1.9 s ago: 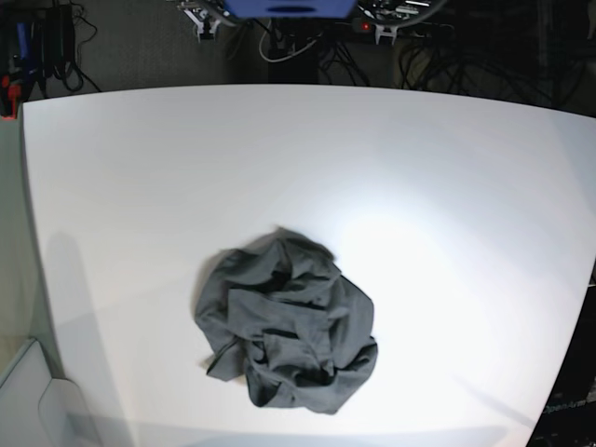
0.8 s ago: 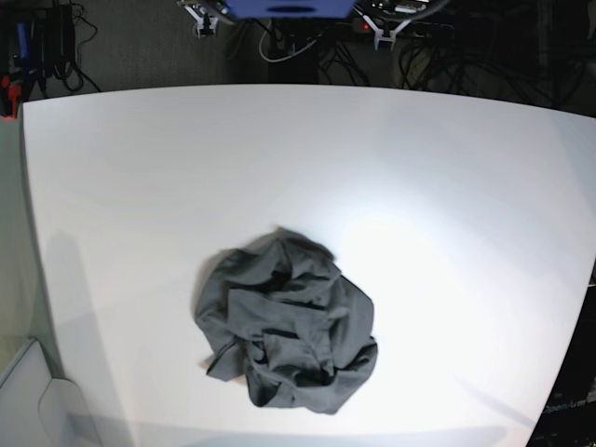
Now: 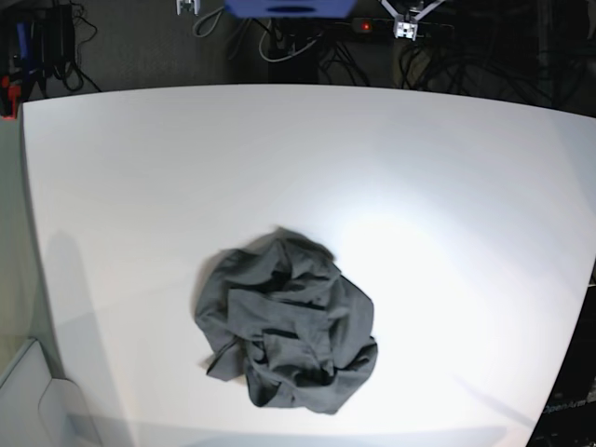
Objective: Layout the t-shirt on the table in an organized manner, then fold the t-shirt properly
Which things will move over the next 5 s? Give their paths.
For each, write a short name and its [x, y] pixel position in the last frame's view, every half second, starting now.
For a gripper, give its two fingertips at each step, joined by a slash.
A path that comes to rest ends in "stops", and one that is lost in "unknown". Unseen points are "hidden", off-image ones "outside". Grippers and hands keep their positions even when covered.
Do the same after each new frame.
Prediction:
robot's left gripper: [393, 11]/[393, 11] [396, 17]/[396, 17] [400, 52]/[399, 52] [402, 81]/[401, 81] [414, 115]/[391, 110] [409, 149]/[385, 144] [392, 232]/[346, 222] [358, 321]/[314, 314] [347, 324]/[311, 324] [337, 322]/[301, 324] [330, 325]/[294, 327]
robot's right gripper: outside outside [169, 42]/[167, 42] [160, 95]/[158, 95] [173, 165]/[161, 165] [190, 211]/[178, 213] [188, 184]/[176, 187] [184, 153]/[173, 156] [168, 159]/[156, 161] stops

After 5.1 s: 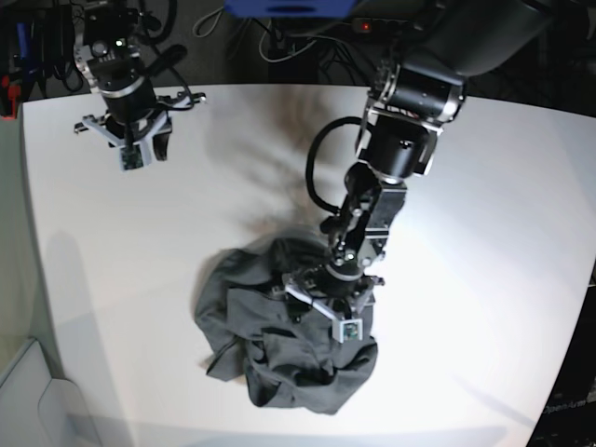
dark grey t-shirt: [287, 322] [287, 322] [287, 322] [286, 324] [289, 327] [307, 334] [337, 306] [355, 295] [369, 274] stops
robot's left gripper: [329, 318]/[294, 320] [319, 323]/[295, 324] [309, 326]/[308, 326] [308, 391]/[306, 391] [331, 433]/[328, 433] outside [451, 388]/[449, 388] [533, 289]/[531, 290] [556, 199]/[540, 206] [577, 157]/[543, 173] [580, 152]/[546, 168]
robot's right gripper: [168, 155]/[157, 158] [168, 154]/[157, 157] [168, 150]/[157, 153] [168, 152]/[157, 155] [168, 151]/[157, 153] [171, 151]/[160, 154] [182, 156]/[171, 160] [182, 173]/[171, 176] [206, 185]/[195, 190] [257, 249]/[232, 268] [277, 228]/[256, 244]

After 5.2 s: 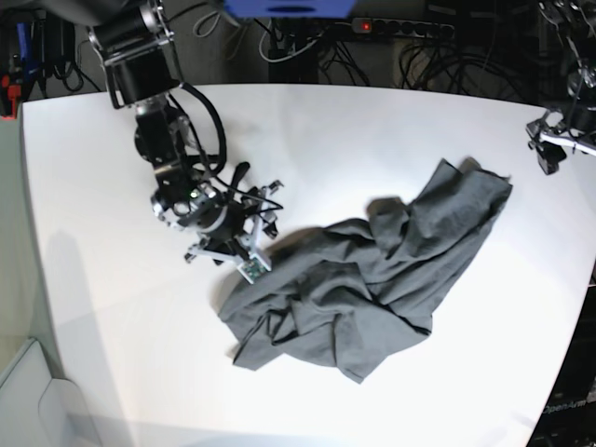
dark grey t-shirt: [369, 274] [369, 274] [369, 274] [370, 273] [365, 269] [356, 262] [323, 245] [296, 231] [290, 227] stops
robot's left gripper: [580, 153]/[546, 169] [581, 154]/[546, 170] [581, 154]/[546, 170] [581, 154]/[546, 170] [581, 154]/[547, 170] [583, 163]/[548, 179] [583, 163]/[549, 180] [584, 164]/[550, 180] [586, 169]/[551, 187] stops
robot's right gripper: [275, 230]/[255, 246] [280, 243]/[260, 258] [287, 250]/[267, 264] [311, 242]/[292, 258] [308, 252]/[290, 266] [251, 230]/[249, 233] [195, 216]/[192, 219] [159, 203]/[145, 216] [199, 240]/[175, 261] [224, 243]/[202, 262] [235, 237]/[214, 256]

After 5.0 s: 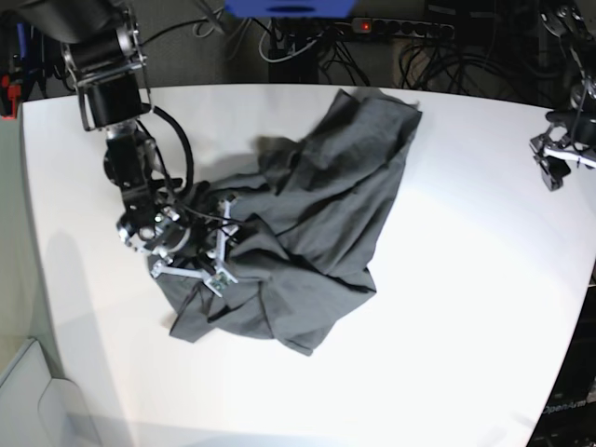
dark grey t-shirt: [290, 227] [290, 227] [292, 226] [293, 227] [297, 230] [297, 230] [297, 230] [297, 230] [297, 230] [297, 230] [303, 237]
robot's left gripper: [585, 168]/[550, 185] [584, 167]/[549, 184] outside/[580, 179] outside/[580, 173] outside/[589, 159] [594, 146]/[562, 166] [497, 231]/[460, 247] [434, 244]/[397, 255] [435, 247]/[399, 259] [418, 252]/[402, 258] [465, 326]/[464, 327]
robot's right gripper: [235, 237]/[214, 256] [251, 234]/[249, 236] [286, 287]/[284, 289] [377, 314]/[375, 317] [437, 277]/[436, 280] [444, 242]/[434, 267] [289, 293]/[271, 315] [183, 254]/[162, 271] [139, 236]/[116, 251] [95, 228]/[72, 240] [61, 228]/[39, 238]

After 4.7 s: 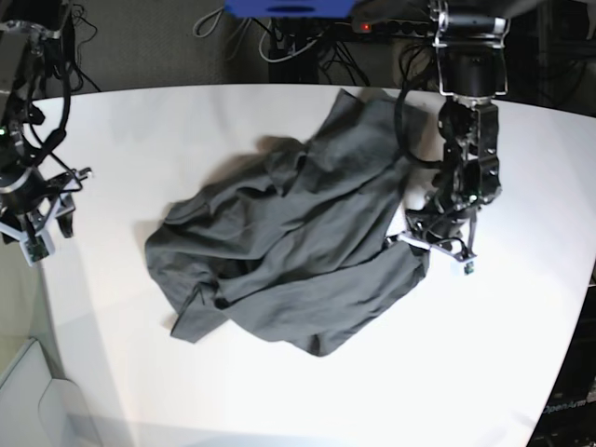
dark grey t-shirt: [297, 230] [307, 242] [331, 249] [338, 250] [339, 250] [339, 250] [337, 248] [329, 245] stops
robot's left gripper: [417, 251]/[416, 251] [480, 349]/[479, 349] [548, 382]/[547, 382] [544, 302]/[527, 308] [562, 291]/[526, 299] [509, 316]/[469, 324] [430, 345]/[384, 346] [336, 338]/[292, 328] [330, 330]/[289, 320] [334, 309]/[295, 299] [322, 315]/[321, 315]
robot's right gripper: [75, 231]/[52, 242] [64, 219]/[41, 229] [77, 214]/[54, 223] [129, 207]/[106, 219] [206, 219]/[185, 236] [276, 195]/[258, 213] [266, 207]/[264, 209] [224, 202]/[221, 205] [219, 208]/[208, 220] [209, 207]/[199, 218] [209, 207]/[199, 218]

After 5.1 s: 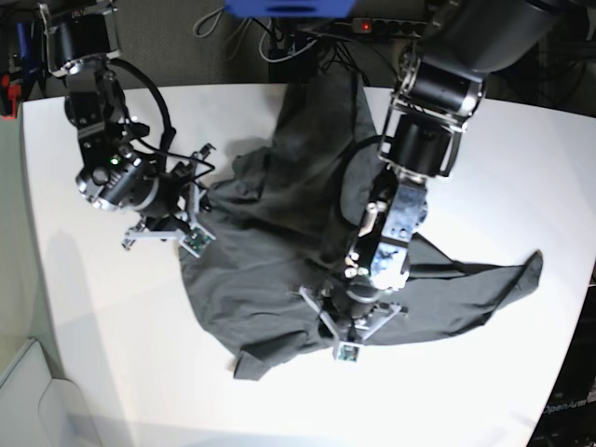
dark grey t-shirt: [330, 244] [344, 237] [358, 230] [359, 230] [359, 230] [359, 230] [358, 228] [355, 225] [325, 226] [300, 228] [300, 228]
robot's left gripper: [327, 323]/[326, 323] [449, 275]/[447, 274] [537, 147]/[536, 147] [567, 148]/[566, 148] [570, 167]/[568, 167] [563, 172]/[562, 172] [556, 159]/[548, 159] [577, 144]/[530, 145] outside/[561, 186] [557, 212]/[508, 217] [495, 233]/[468, 239]
robot's right gripper: [210, 207]/[199, 218] [219, 208]/[208, 219] [240, 216]/[229, 227] [272, 209]/[269, 213] [261, 216]/[260, 217] [261, 216]/[260, 217] [258, 211]/[257, 211] [240, 214]/[239, 215] [155, 246]/[154, 247] [167, 257]/[166, 258] [174, 241]/[173, 242]

